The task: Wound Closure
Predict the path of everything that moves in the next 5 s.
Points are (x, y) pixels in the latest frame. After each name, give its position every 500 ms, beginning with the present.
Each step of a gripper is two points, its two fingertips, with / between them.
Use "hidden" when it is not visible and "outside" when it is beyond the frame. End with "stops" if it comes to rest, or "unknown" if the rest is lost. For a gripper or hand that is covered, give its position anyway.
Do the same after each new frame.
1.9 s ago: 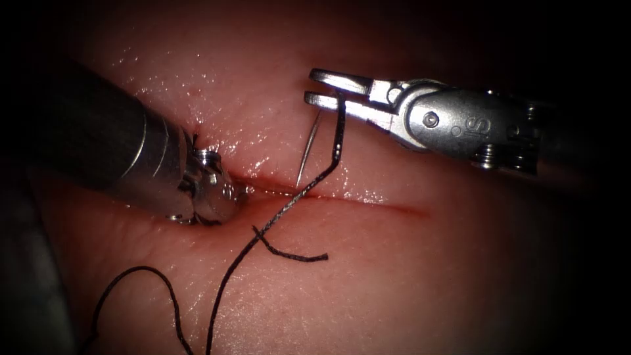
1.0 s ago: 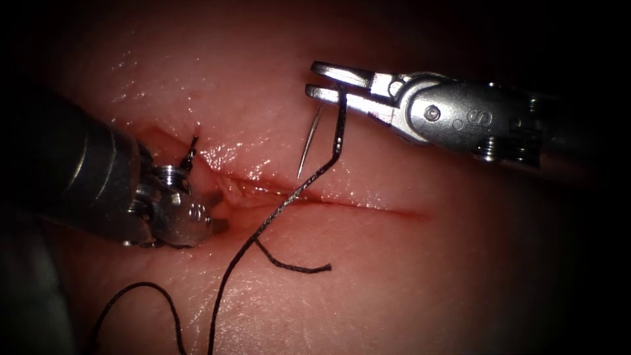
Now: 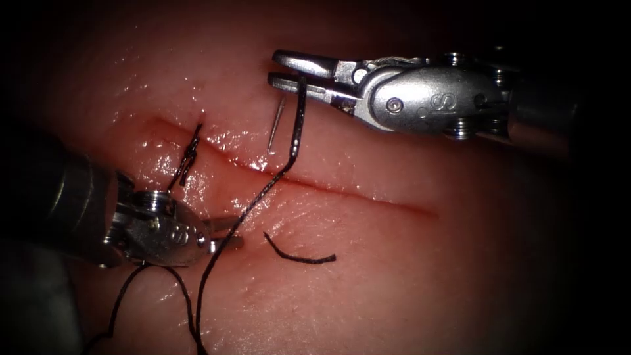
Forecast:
curved suture needle: (288, 112) (274, 103) (274, 101) (273, 99) (267, 105) (262, 117) (252, 138) (228, 166) (230, 181) (237, 180) (233, 175)
black suture thread: (190, 270) (184, 268) (185, 267) (182, 266) (177, 269) (169, 275) (158, 281) (146, 288) (147, 289) (150, 286) (148, 283)
left gripper: (238, 221)/(243, 242) (232, 234)/(236, 247) (224, 225)/(226, 237) (224, 192)/(226, 204) (225, 182)/(227, 194) (223, 188)/(225, 201) (221, 192)/(223, 204) (220, 193)/(223, 206) (221, 193)/(224, 206) stops
right gripper: (273, 56)/(269, 79) (260, 46)/(255, 67) (260, 42)/(255, 64) (258, 40)/(253, 61) (252, 45)/(248, 66) (245, 56)/(242, 77) (238, 78)/(234, 96) (218, 106)/(214, 124) (223, 125)/(218, 142) (231, 127)/(226, 144) (228, 123)/(221, 142)

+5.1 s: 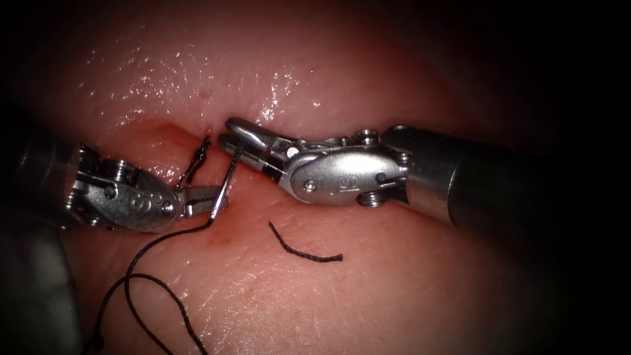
curved suture needle: (232, 174) (241, 160) (246, 129) (253, 101) (260, 76) (259, 65) (255, 69) (252, 101) (247, 135) (243, 146) (241, 145)
black suture thread: (148, 282) (151, 274) (154, 266) (164, 250) (175, 232) (172, 205) (173, 202) (168, 214) (159, 219) (158, 218) (152, 220)
left gripper: (225, 190)/(228, 202) (226, 190)/(229, 202) (236, 196)/(238, 208) (238, 198)/(240, 210) (237, 199)/(239, 212) (236, 200)/(237, 213) (234, 203)/(236, 216) (232, 206)/(233, 218) (229, 205)/(230, 217) stops
right gripper: (227, 122)/(220, 141) (237, 112)/(230, 130) (240, 79)/(233, 97) (245, 54)/(238, 70) (252, 33)/(245, 46) (246, 28)/(240, 37) (238, 35)/(232, 43) (234, 59)/(227, 67) (224, 90)/(216, 99) (234, 113)/(228, 120) (241, 98)/(226, 120)

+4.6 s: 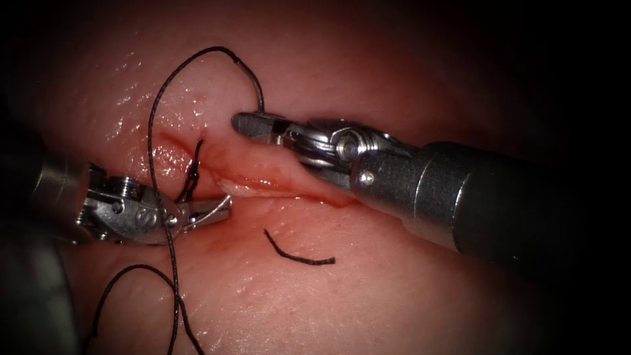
curved suture needle: (243, 147) (241, 144) (240, 142) (240, 142) (237, 133) (232, 129) (228, 143) (228, 153) (229, 160) (234, 152) (234, 151)
black suture thread: (158, 218) (151, 220) (145, 222) (145, 222) (152, 215) (159, 212) (156, 218) (151, 221) (147, 224) (155, 222) (159, 222)
right gripper: (237, 117)/(232, 123) (242, 93)/(225, 119) (245, 71)/(217, 114) (235, 54)/(205, 100) (231, 47)/(210, 78) (232, 63)/(220, 74) (226, 86)/(215, 94) (223, 94)/(205, 111) (224, 92)/(193, 123) (288, 66)/(264, 104) (313, 67)/(294, 111)

